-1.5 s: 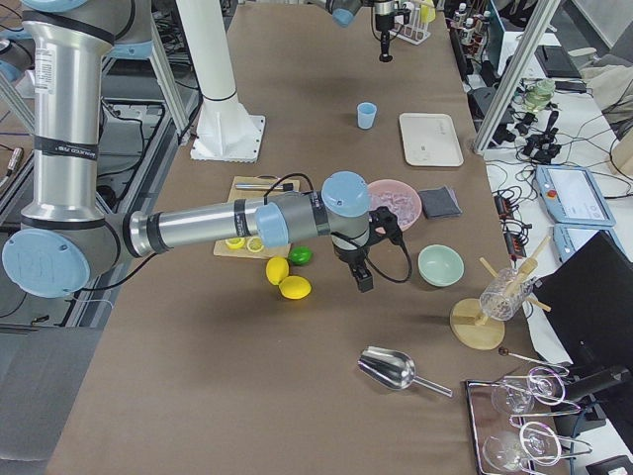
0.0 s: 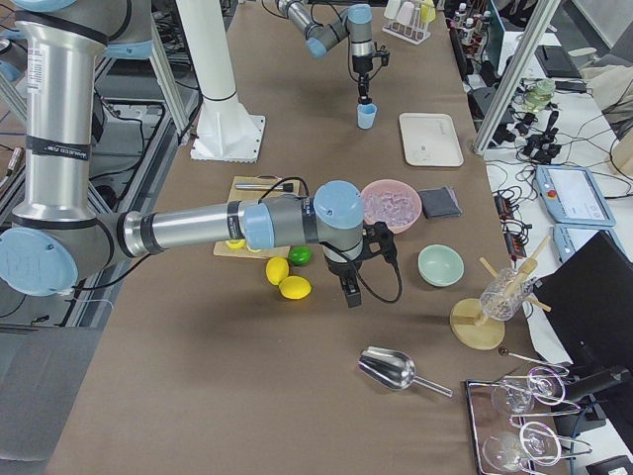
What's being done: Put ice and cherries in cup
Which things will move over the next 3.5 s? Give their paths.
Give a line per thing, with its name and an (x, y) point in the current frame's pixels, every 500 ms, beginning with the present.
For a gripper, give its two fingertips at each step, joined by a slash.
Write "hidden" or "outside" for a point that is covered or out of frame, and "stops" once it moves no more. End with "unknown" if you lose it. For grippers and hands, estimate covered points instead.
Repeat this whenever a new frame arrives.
robot's left gripper: (363, 104)/(363, 106) (366, 100)/(363, 106) (380, 66)/(377, 74) (372, 25)/(370, 32) (362, 9)/(359, 15) (368, 3)/(366, 10) stops
robot's right gripper: (342, 268)/(352, 301) (341, 269)/(352, 302) (342, 269)/(352, 302) (344, 267)/(355, 300) (349, 264)/(360, 296) (351, 263)/(363, 295) stops

